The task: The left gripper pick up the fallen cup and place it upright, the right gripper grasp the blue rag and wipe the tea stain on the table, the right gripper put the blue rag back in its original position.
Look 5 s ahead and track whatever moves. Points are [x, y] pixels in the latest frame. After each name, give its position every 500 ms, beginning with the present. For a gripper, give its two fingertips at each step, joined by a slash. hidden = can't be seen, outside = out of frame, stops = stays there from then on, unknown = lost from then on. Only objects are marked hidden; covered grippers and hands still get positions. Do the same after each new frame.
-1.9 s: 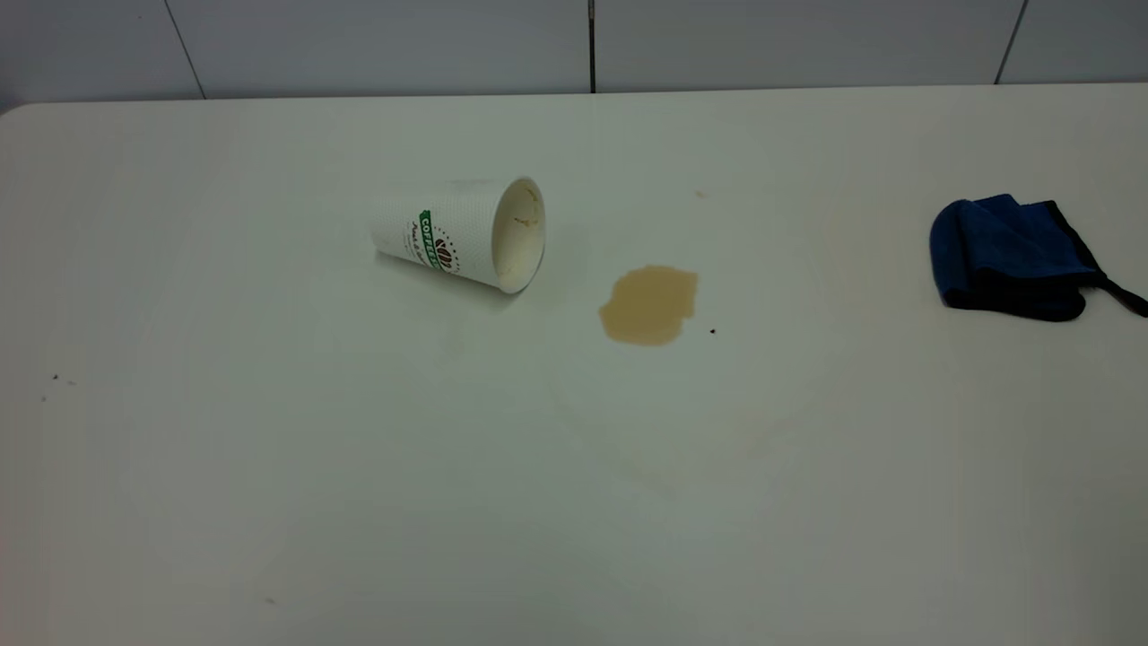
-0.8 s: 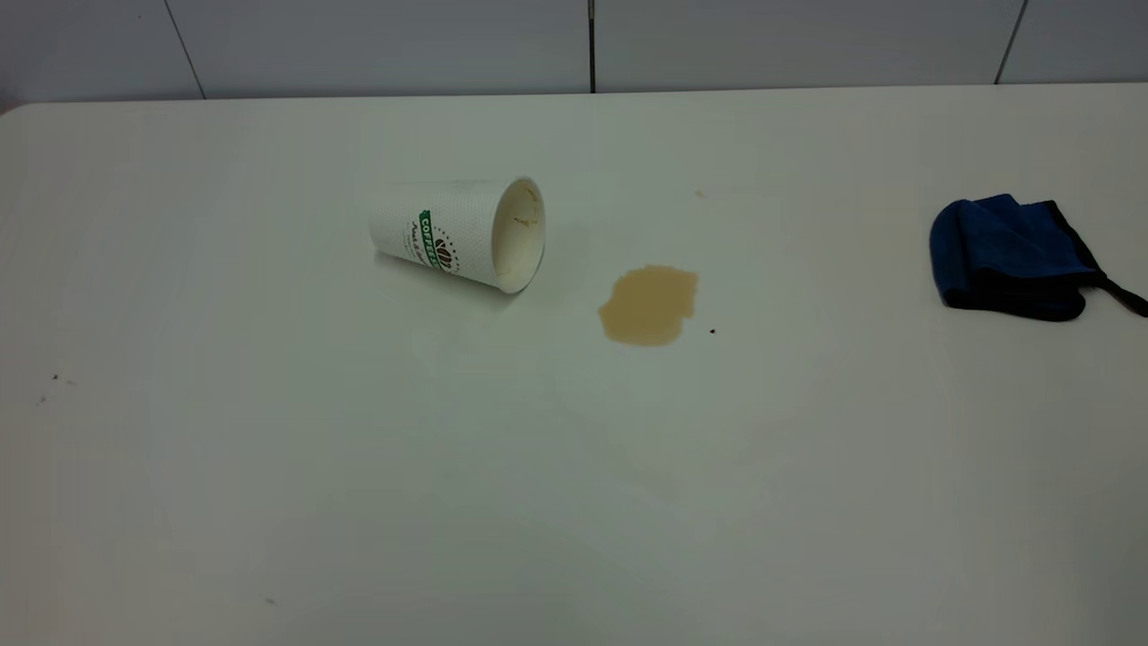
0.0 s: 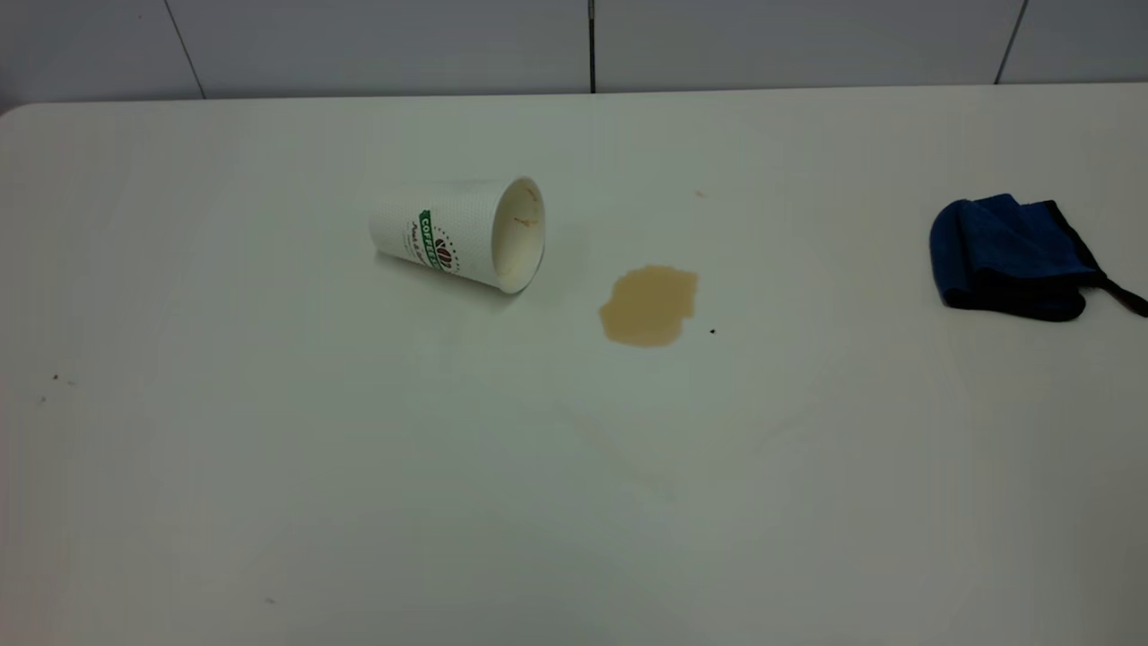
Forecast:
white paper cup: [461, 233] [461, 233] [461, 233] [461, 233] [461, 233] [460, 232] [455, 229] [439, 228] [433, 226] [464, 153] [457, 48]
robot's left gripper: outside outside outside [221, 47]/[269, 87] [437, 138]/[472, 175] [497, 193]/[527, 225] [480, 174]/[508, 209] [434, 167]/[463, 199] [418, 193]/[437, 213] [438, 106]/[439, 107] outside/[398, 0]

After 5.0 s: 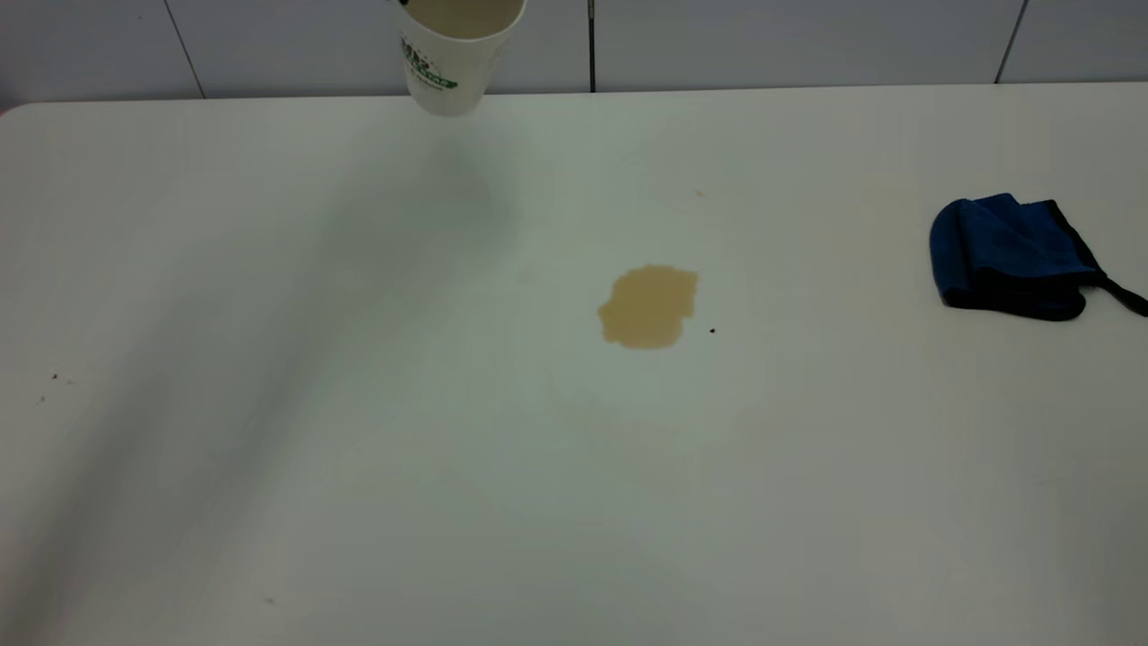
white paper cup: [457, 43] [457, 100] [456, 157] [456, 183] stops
robot's left gripper: outside [423, 115]/[424, 115] [414, 160]/[436, 158] [388, 159]/[451, 156] outside outside outside outside outside outside outside

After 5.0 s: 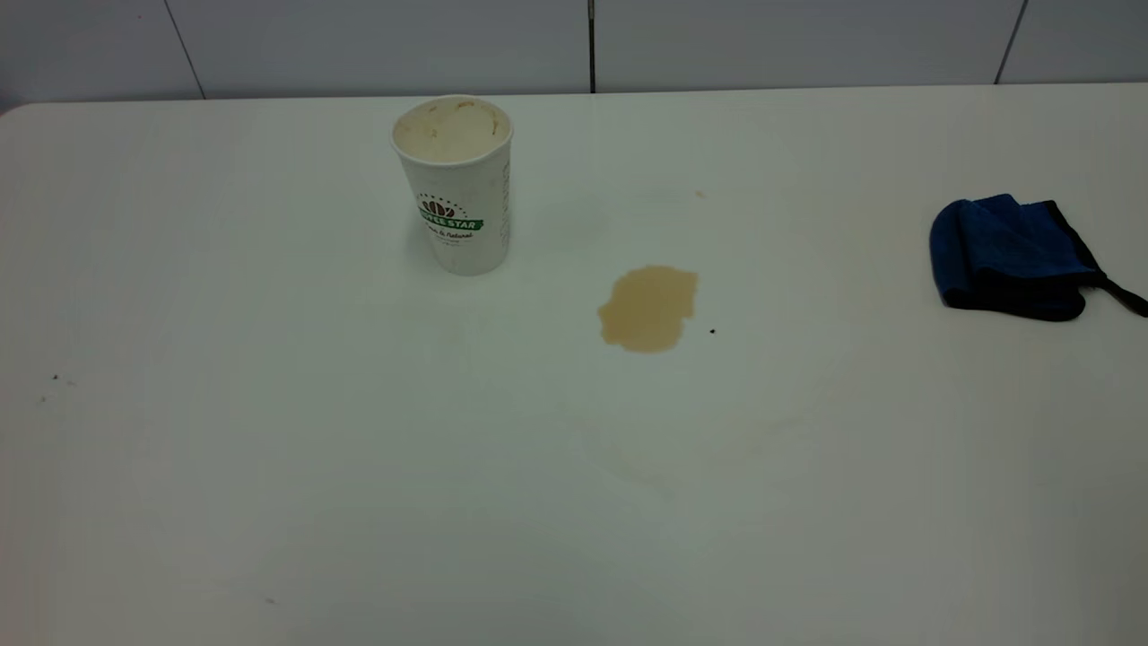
blue rag: [1013, 258] [1013, 258] [1013, 258] [1013, 258] [1013, 258] [1013, 258] [1013, 258] [1013, 258] [989, 260] [928, 270] [716, 338]
robot's right gripper: outside outside outside outside outside [1003, 183]/[1102, 186] [970, 230]/[1053, 223] [1002, 253]/[1082, 248] [995, 264]/[1048, 264] [932, 271]/[939, 271] [714, 342]/[720, 340]

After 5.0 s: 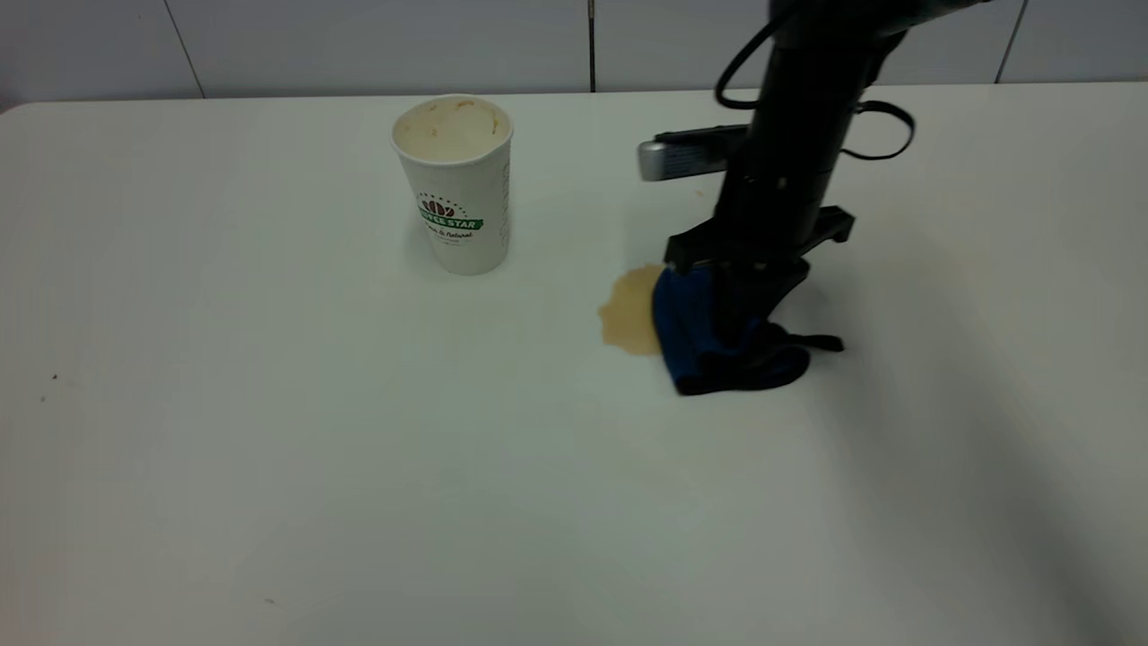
blue rag: [726, 334] [595, 376] [619, 298] [744, 239] [884, 235] [987, 236] stops
robot's right gripper: [730, 334]/[737, 332] [598, 375]/[605, 373] [613, 289]/[619, 287] [767, 237]/[773, 237] [966, 237]/[974, 238] [976, 244]/[1057, 250] [1001, 90]/[1098, 91] outside outside outside outside

